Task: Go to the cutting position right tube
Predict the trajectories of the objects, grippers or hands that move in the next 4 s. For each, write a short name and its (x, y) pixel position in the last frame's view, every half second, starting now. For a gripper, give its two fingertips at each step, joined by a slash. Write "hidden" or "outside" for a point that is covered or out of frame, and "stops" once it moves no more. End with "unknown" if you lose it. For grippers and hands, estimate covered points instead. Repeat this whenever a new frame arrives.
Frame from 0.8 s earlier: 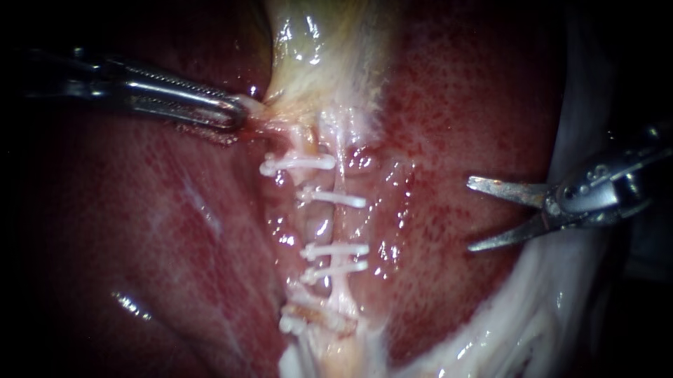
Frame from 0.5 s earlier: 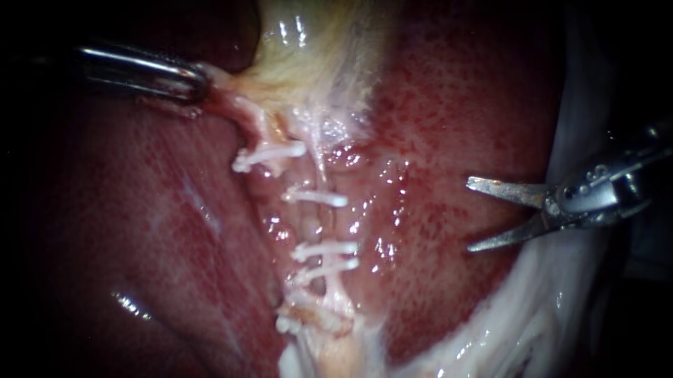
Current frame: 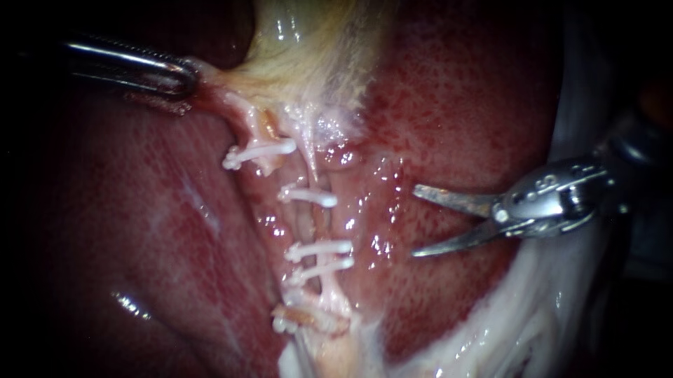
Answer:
thin tube with white clips: (323, 219) (323, 219) (314, 221) (316, 221) (321, 219) (322, 219) (320, 219) (306, 224) (297, 226)
right gripper: (413, 190)/(410, 254) (358, 200)/(361, 254) (316, 207)/(325, 255) (292, 211)/(301, 257) (294, 216)/(306, 261) (310, 220)/(329, 265) (321, 206)/(330, 249) (280, 214)/(293, 257) (244, 216)/(260, 258)

